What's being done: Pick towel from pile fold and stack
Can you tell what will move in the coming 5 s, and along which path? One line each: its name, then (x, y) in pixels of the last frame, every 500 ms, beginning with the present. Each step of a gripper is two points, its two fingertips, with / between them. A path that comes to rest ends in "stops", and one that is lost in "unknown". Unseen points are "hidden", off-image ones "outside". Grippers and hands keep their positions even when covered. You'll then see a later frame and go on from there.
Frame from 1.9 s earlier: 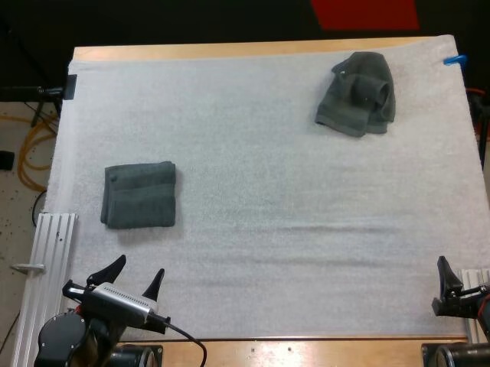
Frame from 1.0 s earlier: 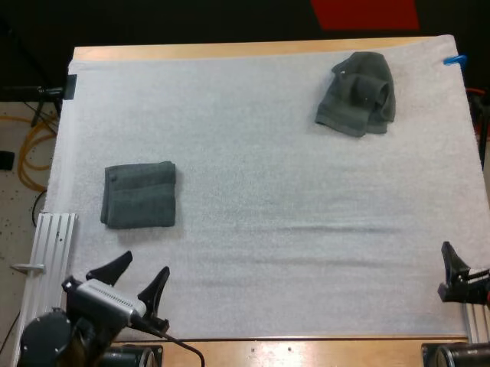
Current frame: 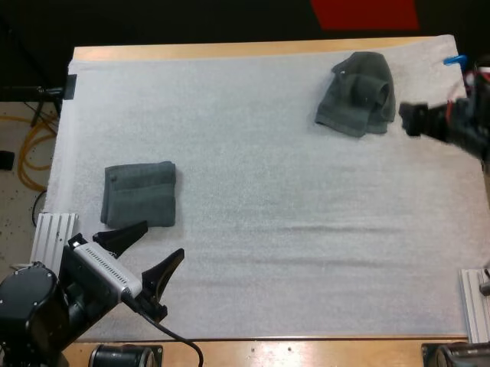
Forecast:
dark grey towel: (358, 96) (358, 96) (358, 96) (358, 96) (355, 96) (377, 154) (381, 161) stops
robot's left gripper: (147, 230)/(178, 253) (144, 234)/(179, 257) (145, 235)/(178, 256) (146, 236)/(179, 256) (146, 236)/(179, 256) (146, 236)/(179, 257) (148, 237)/(180, 258) (148, 237)/(180, 258) (148, 237)/(181, 258) (149, 238)/(182, 259) (153, 245)/(184, 267)
robot's right gripper: (406, 112)/(451, 98) (388, 91)/(427, 82) (377, 97)/(412, 92) (389, 94)/(392, 94) (382, 43)/(383, 43) (395, 40)/(395, 40) (359, 129)/(359, 129) (405, 168)/(431, 158) (419, 219)/(452, 216) (416, 219)/(446, 222) (424, 216)/(433, 216)

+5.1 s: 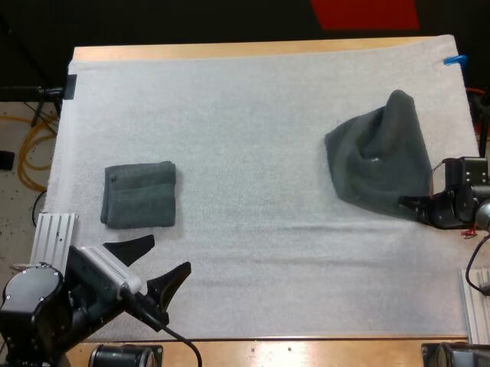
dark grey towel: (382, 161) (393, 164) (395, 165) (395, 165) (395, 165) (396, 165) (398, 164) (399, 164) (397, 165) stops
robot's left gripper: (153, 245)/(184, 266) (196, 207)/(221, 227) (297, 188)/(325, 206) (330, 174)/(357, 186) (341, 183)/(369, 189) (359, 192)/(386, 194) (367, 197)/(388, 196) (379, 196)/(379, 196) (367, 162)/(367, 162) (365, 183)/(370, 193) (358, 207)/(372, 232)
robot's right gripper: (430, 217)/(432, 217) (471, 215)/(473, 215) (474, 217)/(475, 217) (472, 218)/(473, 218) (470, 219)/(472, 219) (470, 220)/(472, 220) (468, 220)/(469, 219) (467, 219)/(468, 219) (466, 218)/(467, 218) (459, 217)/(460, 217) (458, 217)/(459, 217)

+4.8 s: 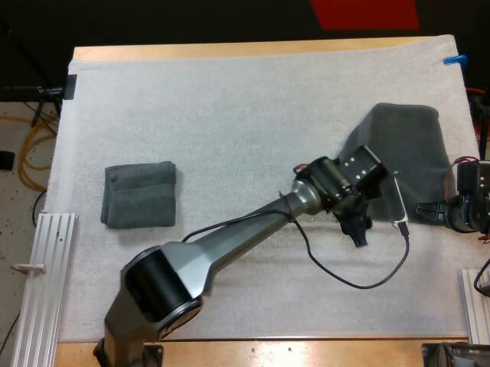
robot's left gripper: (364, 198)/(377, 225) (349, 215)/(365, 236) (356, 223)/(366, 233) (361, 222)/(362, 222) (366, 196)/(366, 196) (362, 186)/(362, 186) (349, 189)/(366, 214) (341, 198)/(361, 218) (341, 209)/(359, 227) (347, 218)/(349, 219) (359, 192)/(360, 193)
robot's right gripper: (459, 217)/(460, 217) (458, 217)/(459, 217) (458, 217)/(459, 217) (458, 217)/(459, 217) (453, 209)/(454, 209) (446, 201)/(447, 201) (446, 202)/(447, 202) (446, 202)/(447, 202) (446, 202)/(447, 202) (446, 202)/(447, 202) (450, 191)/(451, 191)

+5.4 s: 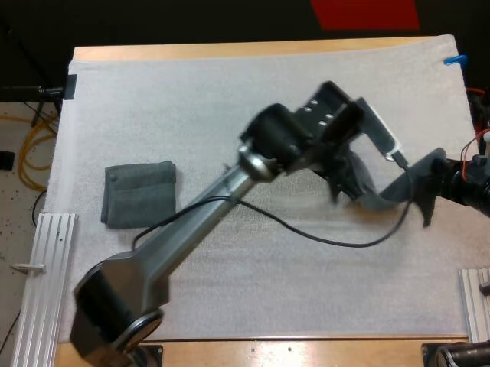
dark grey towel: (387, 182) (362, 205) (336, 228) (315, 240) (313, 212) (312, 198) (310, 194) stops
robot's left gripper: (355, 161)/(356, 162) (302, 174)/(303, 175) (269, 224)/(270, 225) (249, 234)/(250, 235) (263, 162)/(264, 163) (269, 155)/(273, 158) (258, 110)/(277, 125) (223, 110)/(248, 124) (237, 176)/(260, 193) (250, 192)/(279, 216) (240, 185)/(271, 208)
robot's right gripper: (441, 162)/(442, 161) (411, 192)/(413, 191) (396, 229)/(397, 229) (361, 215)/(362, 215) (352, 149)/(353, 148) (350, 143)/(351, 143) (360, 109)/(393, 98) (381, 109)/(420, 94) (382, 132)/(383, 132) (363, 166)/(363, 166) (364, 178)/(364, 178)

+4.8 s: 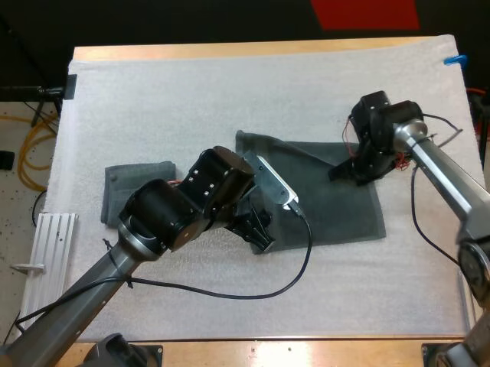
robot's left gripper: (246, 190)/(276, 213) (239, 183)/(270, 206) (239, 183)/(270, 206) (239, 183)/(270, 205) (219, 178)/(253, 197) (144, 188)/(185, 199) (114, 248)/(152, 255) (138, 265)/(171, 274) (148, 269)/(180, 277) (152, 260)/(182, 268) (174, 262)/(202, 269)
robot's right gripper: (364, 177)/(364, 177) (362, 179)/(362, 179) (358, 170)/(358, 170) (352, 137)/(352, 137) (361, 93)/(379, 86) (378, 99)/(433, 77) (420, 186)/(482, 169) (406, 247)/(459, 242) (382, 218)/(423, 224) (372, 209)/(403, 223) (356, 209)/(382, 221)

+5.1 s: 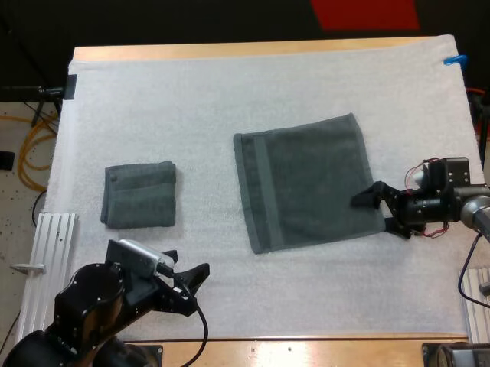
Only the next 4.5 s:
dark grey towel: (308, 184) (308, 184) (308, 184) (308, 185) (308, 185) (308, 185) (308, 185) (311, 196) (315, 207) (314, 205)
robot's left gripper: (178, 260)/(205, 268) (181, 254)/(208, 263) (194, 250)/(222, 257) (241, 220)/(268, 222) (247, 243)/(277, 241) (263, 247)/(290, 242) (267, 246)/(286, 242) (281, 258)/(282, 258) (286, 285)/(287, 285) (272, 217)/(273, 217)
robot's right gripper: (354, 209)/(380, 222) (352, 207)/(377, 218) (365, 228)/(366, 228) (367, 231)/(367, 231) (367, 231)/(367, 231) (367, 231)/(367, 231) (367, 231)/(367, 231) (368, 237)/(369, 237) (377, 246)/(377, 246) (360, 189)/(360, 189)

